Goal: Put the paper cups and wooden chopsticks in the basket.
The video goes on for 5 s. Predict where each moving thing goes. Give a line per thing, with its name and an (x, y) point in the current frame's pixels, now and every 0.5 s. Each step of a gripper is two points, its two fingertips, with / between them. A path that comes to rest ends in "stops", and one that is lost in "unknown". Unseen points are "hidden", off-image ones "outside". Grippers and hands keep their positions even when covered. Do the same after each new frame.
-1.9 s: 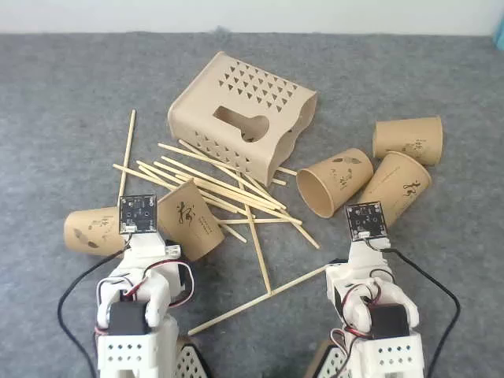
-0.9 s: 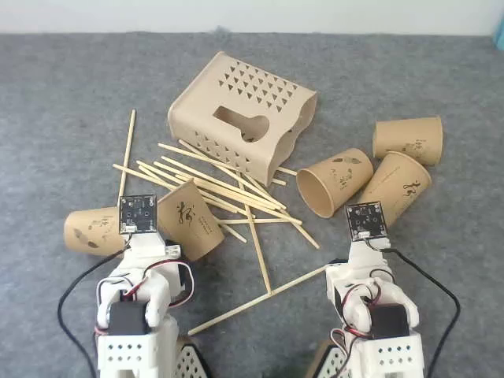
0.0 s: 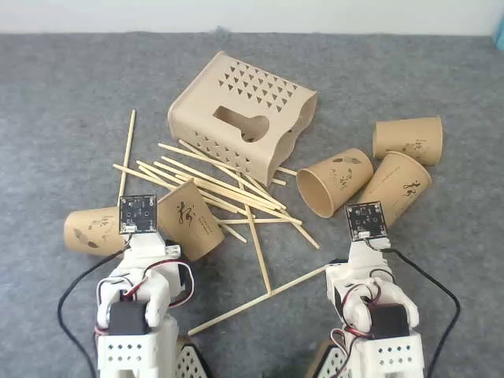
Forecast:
beige plastic basket: (243, 118) (243, 118) (243, 118) (243, 118) (243, 118) (243, 118) (243, 118) (235, 108) (227, 99) (219, 88) (207, 70)
brown paper cup: (190, 220) (190, 220) (199, 210) (207, 198) (207, 198) (207, 198) (207, 198) (205, 195) (202, 192) (201, 188) (202, 186)
wooden chopstick: (222, 164) (222, 164) (222, 164) (222, 164) (222, 164) (222, 164) (222, 164) (221, 164) (220, 164) (223, 159) (228, 151)
left gripper: (148, 240)/(157, 240) (148, 240)/(157, 240) (170, 238)/(180, 239) (187, 243)/(197, 245) (196, 216)/(217, 221) (204, 188)/(238, 197) (213, 161)/(258, 173) (204, 148)/(248, 156) (194, 135)/(237, 139) (183, 123)/(221, 120) (163, 104)/(191, 96)
right gripper: (351, 255)/(361, 254) (351, 255)/(361, 254) (344, 257)/(354, 254) (372, 254)/(381, 254) (373, 255)/(383, 255) (375, 256)/(384, 256) (376, 258)/(386, 257) stops

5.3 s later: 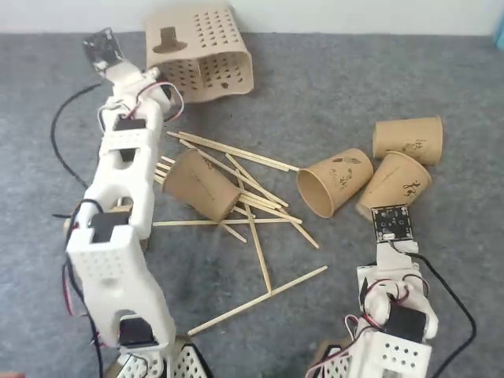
beige plastic basket: (198, 54) (193, 45) (176, 46) (173, 47) (169, 48) (167, 49) (167, 49) (165, 47) stops
left gripper: (146, 85)/(167, 77) (139, 61)/(156, 50) (121, 57)/(143, 44) (108, 49)/(132, 32) (96, 42)/(122, 20) (104, 38)/(137, 17) (135, 39)/(179, 28) (135, 44)/(170, 39) (135, 50)/(161, 51) (133, 47)/(156, 43) (129, 38)/(154, 22)

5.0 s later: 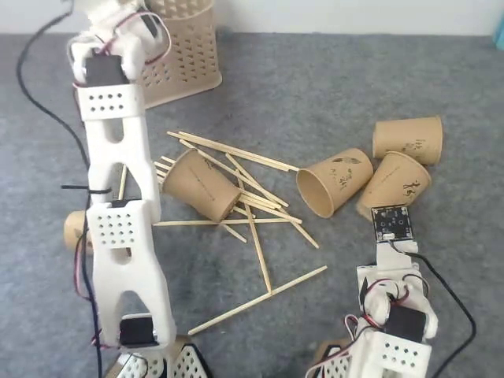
beige plastic basket: (164, 46) (167, 57) (170, 67) (170, 66) (168, 54) (170, 50) (172, 44) (172, 44) (172, 44) (160, 54) (144, 74)
left gripper: (129, 38)/(154, 22) (132, 54)/(154, 42) (136, 69)/(154, 62) (135, 67)/(152, 59) (130, 44)/(147, 31) (126, 33)/(146, 16) (136, 26)/(170, 7) (163, 30)/(213, 11) (172, 36)/(222, 18) (174, 53)/(210, 43) (178, 78)/(194, 75)

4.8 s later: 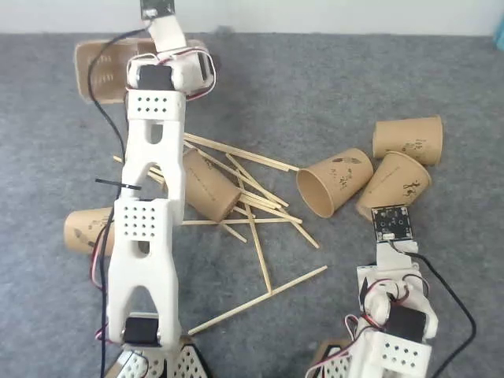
beige plastic basket: (142, 69) (147, 80) (159, 87) (197, 91) (223, 102) (224, 109) (228, 117) (222, 138) (216, 160) (211, 177) (213, 172)
brown paper cup: (202, 186) (202, 186) (202, 186) (202, 186) (202, 186) (202, 186) (202, 186) (193, 214) (185, 242) (178, 266) (180, 270)
wooden chopstick: (220, 222) (220, 222) (220, 222) (220, 222) (220, 222) (220, 222) (220, 222) (224, 234) (228, 245) (232, 254) (232, 254)
wooden chopstick: (173, 184) (173, 184) (173, 184) (173, 184) (173, 184) (173, 184) (173, 184) (167, 201) (161, 217) (156, 230) (156, 230)
left gripper: (175, 74)/(191, 71) (183, 83)/(198, 82) (199, 92)/(213, 94) (237, 99)/(251, 104) (260, 115)/(273, 121) (258, 121)/(272, 128) (240, 102)/(293, 109) (205, 135)/(254, 141) (170, 167)/(215, 174) (142, 193)/(184, 199) (145, 193)/(181, 195)

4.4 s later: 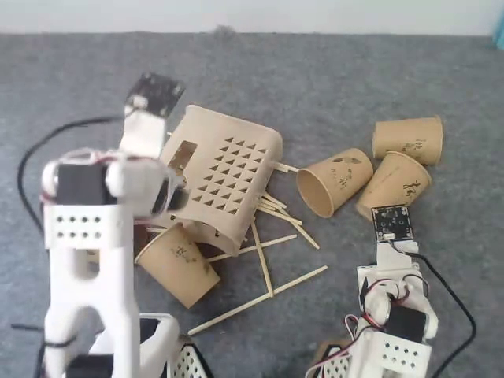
beige plastic basket: (211, 178) (212, 173) (213, 168) (214, 170) (213, 180) (213, 187) (213, 187) (217, 172) (221, 146) (223, 120) (226, 88)
brown paper cup: (178, 265) (180, 269) (182, 274) stops
wooden chopstick: (240, 200) (240, 200) (240, 200) (241, 200) (245, 201) (247, 201) (247, 201) (250, 191) (251, 187) stops
left gripper: (142, 193)/(184, 200) (144, 193)/(182, 196) (147, 194)/(179, 192) (146, 182)/(176, 175) (139, 152)/(171, 139) (140, 161)/(171, 151) (154, 211)/(173, 213) (163, 216)/(181, 217) (159, 161)/(178, 154) (173, 110)/(195, 99) (182, 65)/(204, 54)

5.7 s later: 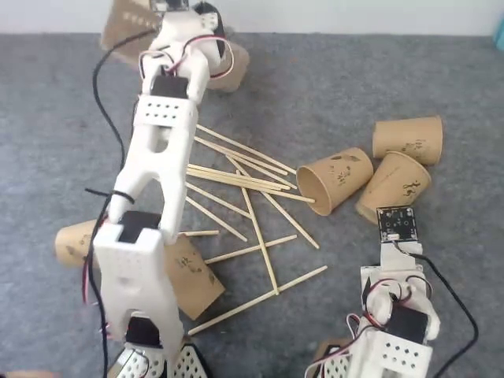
beige plastic basket: (173, 44) (131, 105) (131, 105) (131, 105) (130, 103) (130, 99) (127, 95) (127, 94) (127, 94) (141, 94) (169, 84)
wooden chopstick: (128, 164) (120, 169) (120, 169) (120, 169) (120, 169) (120, 169) (120, 169) (120, 169) (120, 169) (130, 169) (146, 165)
left gripper: (181, 14)/(205, 4) (169, 22)/(193, 13) (116, 68)/(143, 58) (64, 114)/(93, 103) (62, 140)/(88, 129) (96, 152)/(114, 142) (89, 144)/(112, 125) (34, 146)/(54, 121) (37, 132)/(55, 121) (82, 114)/(99, 103) (132, 95)/(149, 84)

